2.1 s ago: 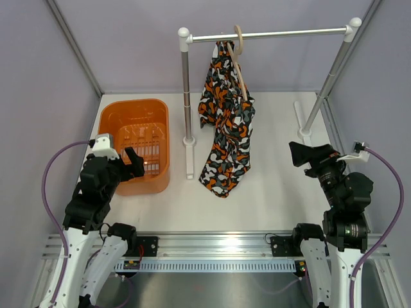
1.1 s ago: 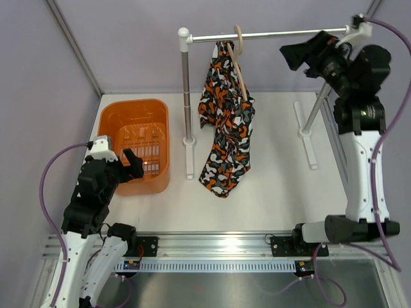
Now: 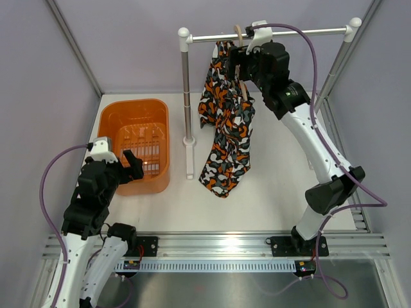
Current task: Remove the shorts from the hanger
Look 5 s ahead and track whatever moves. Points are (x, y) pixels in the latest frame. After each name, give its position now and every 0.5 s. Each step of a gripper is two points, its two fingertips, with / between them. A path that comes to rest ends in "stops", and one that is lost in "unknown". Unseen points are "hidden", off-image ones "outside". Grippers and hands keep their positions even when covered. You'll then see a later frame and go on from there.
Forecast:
orange camouflage shorts: (227, 122) (226, 119) (228, 120) (233, 124) (246, 140) (258, 171) (260, 188) (261, 192) stops
beige hanger: (238, 69) (237, 69) (239, 70) (245, 74) (259, 90) (265, 124) (259, 152) (263, 158) stops
robot's left gripper: (117, 164)/(141, 160) (117, 164)/(141, 160) (117, 164)/(141, 160) (118, 164)/(142, 160) (122, 163)/(145, 161) (149, 145)/(169, 147) (206, 137)/(228, 145) (217, 136)/(239, 142) (216, 135)/(239, 141) (222, 138)/(244, 144) (236, 141)/(238, 142)
robot's right gripper: (226, 64)/(249, 59) (230, 60)/(243, 57) (232, 59)/(239, 58) (235, 61)/(237, 61) (253, 68)/(255, 68) (260, 115)/(261, 115) (247, 141)/(248, 140) (255, 145)/(256, 144) (255, 148)/(256, 147) stops

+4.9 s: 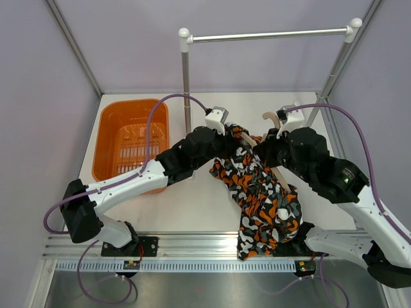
orange camouflage shorts: (261, 193) (261, 193) (263, 196) (268, 198) (271, 200) (271, 202) (265, 208) (259, 208) (259, 213) (197, 152) (144, 115)
beige hanger: (264, 160) (265, 160) (268, 164) (271, 166) (274, 165) (276, 153) (272, 128) (276, 108) (285, 103) (289, 121) (287, 134)
robot's left gripper: (235, 141)/(239, 142) (227, 127)/(227, 127) (226, 122)/(226, 122) (231, 128)/(231, 128) (237, 135)/(237, 135) (241, 149)/(241, 149) (253, 202)/(253, 202) (246, 208)/(246, 208) (235, 190)/(235, 190) (168, 73)/(168, 73) (70, 5)/(70, 5)
robot's right gripper: (256, 147)/(257, 147) (260, 149)/(261, 149) (265, 153)/(267, 153) (268, 155)/(270, 155) (271, 153)/(273, 152) (277, 142)/(279, 141) (267, 110)/(269, 110) (277, 85)/(279, 86) (287, 78)/(288, 79) (291, 97)/(292, 97) (286, 108)/(288, 108)

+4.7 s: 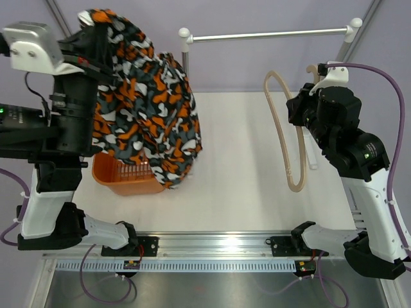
orange camouflage shorts: (145, 103) (143, 125) (145, 143) (149, 151) (150, 151) (150, 149) (145, 147) (140, 147) stops
beige hanger: (289, 127) (286, 140) (286, 149) (288, 156) (289, 158) (290, 158) (289, 157) (285, 154) (280, 146) (265, 116) (249, 89)
robot's left gripper: (101, 18)/(101, 18) (104, 26)/(104, 26) (124, 88)/(125, 88) (132, 127)/(148, 113) (166, 124)/(190, 124) (168, 147)/(188, 156) (158, 139)/(158, 139) (127, 135)/(128, 135) (127, 147)/(144, 134) (111, 118)/(132, 106) (110, 136)/(134, 132)
robot's right gripper: (290, 102)/(291, 102) (281, 116)/(283, 116) (284, 122)/(286, 122) (284, 132)/(286, 132) (286, 133)/(287, 133) (286, 133)/(288, 133) (286, 133)/(288, 133) (279, 127)/(280, 127) (272, 128)/(273, 128) (257, 89)/(259, 89) (241, 65)/(243, 64)

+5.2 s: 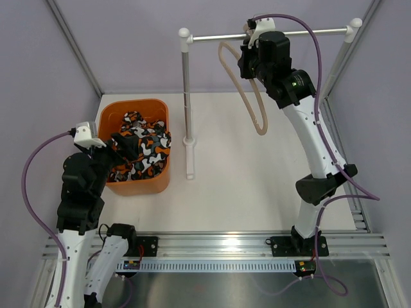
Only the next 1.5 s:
robot's left gripper: (113, 140)/(137, 136) (116, 142)/(139, 138) (117, 142)/(140, 139) (121, 149)/(144, 147)
robot's right gripper: (240, 63)/(242, 63) (234, 66)/(242, 65) (246, 74)/(274, 73) (271, 135)/(295, 137)

